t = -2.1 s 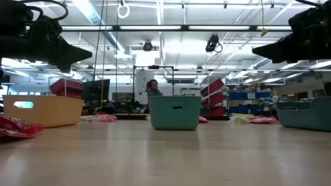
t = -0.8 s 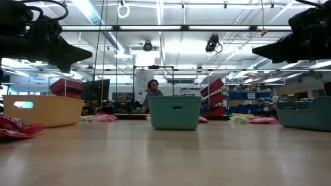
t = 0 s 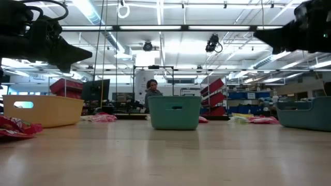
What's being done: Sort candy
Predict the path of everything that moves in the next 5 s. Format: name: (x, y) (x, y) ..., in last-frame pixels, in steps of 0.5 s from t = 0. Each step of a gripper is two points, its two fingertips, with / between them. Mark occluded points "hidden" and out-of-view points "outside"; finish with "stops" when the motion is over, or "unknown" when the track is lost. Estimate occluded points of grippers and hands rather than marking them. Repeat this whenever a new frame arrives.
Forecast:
green wrapped candy: (241, 120) (241, 120) (241, 120) (241, 120) (241, 120) (241, 121) (241, 109) (256, 86) (294, 72) (297, 98) hidden
robot's left gripper: (92, 56)/(92, 55) (92, 45)/(92, 45) stops
robot's right gripper: (254, 32)/(254, 33) (244, 32)/(244, 32) (225, 40)/(225, 42) (226, 80)/(232, 83) (233, 106)/(241, 106) (233, 119)/(241, 119) (234, 112)/(234, 112) (253, 82)/(253, 82) (288, 76)/(288, 76) (293, 107)/(293, 107) (289, 115)/(294, 114)

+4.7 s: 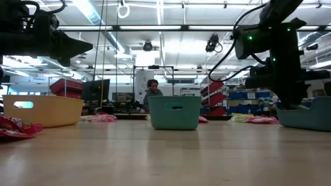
green wrapped candy: (237, 119) (237, 119) (237, 119) (237, 119) (237, 119) (237, 120) (239, 114) (258, 87) (304, 85) hidden hidden
robot's left gripper: (93, 47)/(93, 47) (93, 47)/(93, 47) (93, 47)/(93, 47) (93, 51)/(92, 51) (92, 52)/(92, 52) (92, 52)/(92, 52) (92, 53)/(92, 53) (92, 53)/(92, 53) (92, 58)/(92, 58) (88, 39)/(88, 39) (91, 47)/(91, 47)
robot's right gripper: (291, 115)/(292, 115) (283, 106)/(292, 105) (229, 82)/(237, 82) (230, 101)/(236, 100) (233, 113)/(239, 111) (235, 118)/(239, 116) (238, 118)/(239, 118) (250, 79)/(250, 79) (305, 85)/(305, 85) (312, 112)/(312, 112) (307, 96)/(312, 97)

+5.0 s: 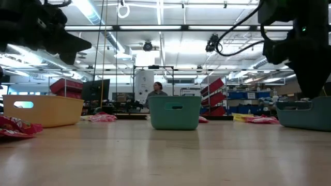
green wrapped candy: hidden hidden hidden hidden hidden hidden hidden hidden hidden (124, 63) (150, 42)
robot's left gripper: (91, 47)/(91, 47) (82, 47)/(82, 47) (27, 54)/(26, 54) outside outside outside outside outside outside (80, 73)/(80, 73) (158, 34)/(158, 34)
robot's right gripper: (307, 96)/(312, 97) (241, 69)/(241, 69) (214, 70)/(214, 70) (212, 67)/(212, 68) (214, 66)/(214, 67) (215, 65)/(215, 67) (215, 65)/(215, 67) (216, 65)/(215, 67) (216, 65)/(215, 67) (204, 44)/(204, 47) (185, 22)/(187, 32)

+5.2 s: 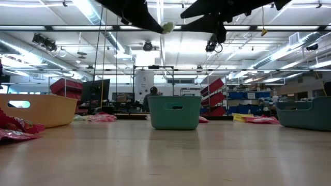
green wrapped candy: (168, 28) (172, 22) (178, 24) (201, 38) (240, 58) (291, 81) (309, 96) hidden hidden hidden hidden
robot's left gripper: (162, 30)/(162, 30) (169, 24)/(169, 24) (167, 26)/(168, 26) (169, 29)/(170, 28) (167, 24)/(167, 23) (155, 34)/(155, 34) (148, 47)/(148, 47) (147, 47)/(147, 47) (134, 65)/(134, 65) (81, 64)/(81, 64) outside
robot's right gripper: (181, 17)/(184, 27) (179, 13)/(180, 21) (180, 18)/(180, 18) (202, 26)/(202, 26) (246, 60)/(246, 60) (307, 78)/(307, 78) (311, 93)/(311, 93) (301, 100)/(306, 99) (262, 71)/(265, 71) (223, 63)/(223, 63) (218, 56)/(218, 56)

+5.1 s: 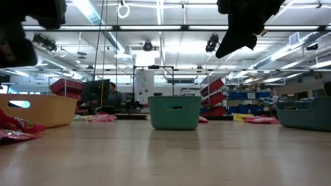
green wrapped candy: hidden hidden hidden hidden (40, 50) (106, 9) hidden hidden hidden hidden (173, 4)
robot's left gripper: outside outside outside outside (37, 46)/(37, 46) outside outside outside outside outside (151, 16)/outside
robot's right gripper: (218, 56)/(218, 56) (219, 54)/(219, 54) (219, 53)/(220, 54) (219, 53)/(220, 53) (212, 33)/(212, 33) outside outside outside outside outside outside

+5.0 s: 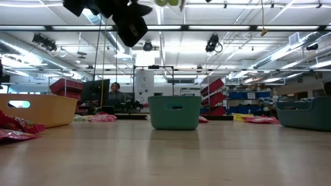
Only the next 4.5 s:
green wrapped candy: (169, 2) (230, 46) (288, 78) (304, 103) hidden hidden hidden hidden hidden hidden
green wrapped candy: (151, 118) (151, 118) (151, 118) (151, 118) (151, 118) (151, 118) (151, 118) (151, 118) (155, 113) (175, 74)
robot's left gripper: (150, 13)/outside (165, 30)/(163, 20) (166, 33)/(164, 26) (162, 53)/(161, 49) (155, 72)/(155, 68) (140, 94)/(142, 91) (147, 110)/(151, 108) (148, 118)/(152, 118) (151, 110)/(151, 110) (167, 73)/(167, 73)
robot's right gripper: outside (239, 41)/(239, 41) (295, 69)/(295, 69) (322, 95)/(322, 95) (313, 84)/(323, 81) (249, 68)/(262, 66) (223, 67)/(233, 66) (222, 67)/(230, 65) (223, 66)/(229, 65) (226, 57)/(231, 57)

